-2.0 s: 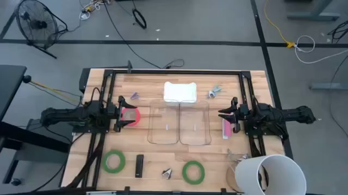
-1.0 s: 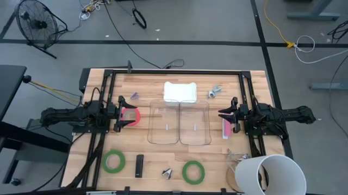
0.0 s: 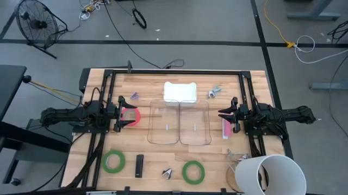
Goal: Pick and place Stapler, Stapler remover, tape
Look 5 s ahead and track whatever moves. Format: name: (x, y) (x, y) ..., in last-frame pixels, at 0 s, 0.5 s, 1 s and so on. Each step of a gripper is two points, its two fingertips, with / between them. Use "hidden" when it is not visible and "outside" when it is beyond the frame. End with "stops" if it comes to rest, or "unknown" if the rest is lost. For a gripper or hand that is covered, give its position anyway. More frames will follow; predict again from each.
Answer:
robot's right gripper: (218, 115)/(218, 112) (218, 115)/(218, 112) (218, 114)/(218, 111) (229, 103)/(229, 100) (227, 103)/(228, 101) (230, 117)/(235, 114) (226, 124)/(235, 120) (225, 127)/(233, 123) (224, 128)/(232, 124) (226, 129)/(230, 127) (221, 115)/(225, 113)

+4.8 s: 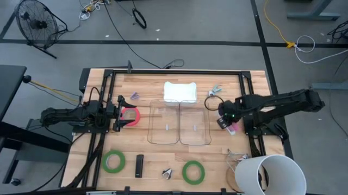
pink stapler: (228, 121) (215, 115) (204, 117) (197, 118) (196, 118) stops
robot's left gripper: (137, 107)/(135, 120) (137, 107)/(135, 120) (137, 107)/(135, 120) (137, 107)/(135, 120) (137, 108)/(135, 120) (137, 108)/(135, 120) (137, 108)/(135, 120) (137, 108)/(134, 120) (137, 106)/(135, 116) (141, 120)/(141, 132) (125, 149)/(134, 157)
robot's right gripper: (225, 122)/(228, 120) (212, 118)/(215, 115) (198, 121)/(201, 118) (197, 121)/(199, 117) (194, 120)/(196, 117) (196, 122)/(199, 119) (192, 123)/(197, 117) (184, 116)/(188, 109) (183, 113)/(186, 107) (185, 113)/(188, 107) (190, 112)/(193, 106)

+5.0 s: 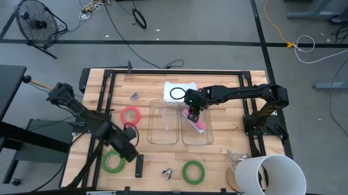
black stapler: (139, 166) (139, 166) (139, 166) (139, 166) (138, 166) hidden (157, 129) (164, 124) (171, 119) (175, 119) (176, 123)
robot's left gripper: (125, 149)/(134, 157) (132, 164)/(144, 167) (135, 166)/(147, 169) (134, 173)/(143, 175) (136, 172)/(140, 174) (132, 165)/(136, 168) (144, 139)/(147, 143) (155, 127)/(157, 131) (156, 124)/(158, 129) (159, 126)/(161, 131) (159, 126)/(161, 131)
robot's right gripper: (190, 112)/(193, 106) (192, 113)/(194, 106) (192, 113)/(193, 106) (191, 113)/(193, 106) (190, 112)/(192, 105) (190, 112)/(191, 105) (178, 113)/(179, 106) (173, 115)/(173, 108) (177, 120)/(174, 113) (171, 119)/(169, 111) (172, 128)/(168, 118)

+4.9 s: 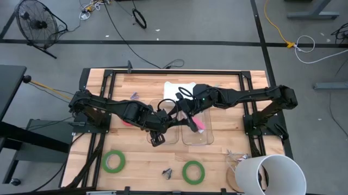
black stapler: (176, 123) (176, 123) (177, 123) (177, 121) (178, 113) (196, 109) (200, 111) (200, 114) (197, 124) (196, 128) (196, 131)
robot's right gripper: (172, 127)/(168, 117) (169, 128)/(165, 118) (167, 124)/(165, 120) (168, 123)/(167, 118) (178, 115)/(177, 111) (196, 109)/(196, 104) (201, 107)/(203, 103) (200, 111)/(202, 108) (195, 124)/(197, 121) (194, 126)/(196, 123) (193, 130)/(197, 123)

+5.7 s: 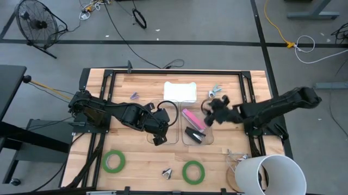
mint green staple remover: (217, 89) hidden hidden hidden hidden (237, 104) stops
robot's right gripper: (203, 108)/(207, 104) (216, 91)/(222, 88) (214, 89)/(223, 86) (212, 88)/(221, 86) (215, 87)/(218, 87) (215, 88)/(216, 88) (227, 93)/(228, 93) (226, 100)/(231, 97) (234, 107)/(240, 102) (232, 109)/(238, 104) (233, 107)/(235, 105)

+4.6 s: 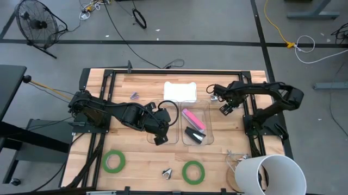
mint green staple remover: (237, 104) (235, 105) (227, 102) (216, 96) hidden (181, 97) stops
robot's right gripper: (232, 110)/(238, 104) (234, 106)/(234, 106) (226, 101)/(226, 101) (203, 94)/(203, 94) (181, 94)/(181, 93) (179, 93)/(179, 93) (180, 96)/(182, 91) (204, 98)/(207, 93) (219, 100)/(222, 95) stops

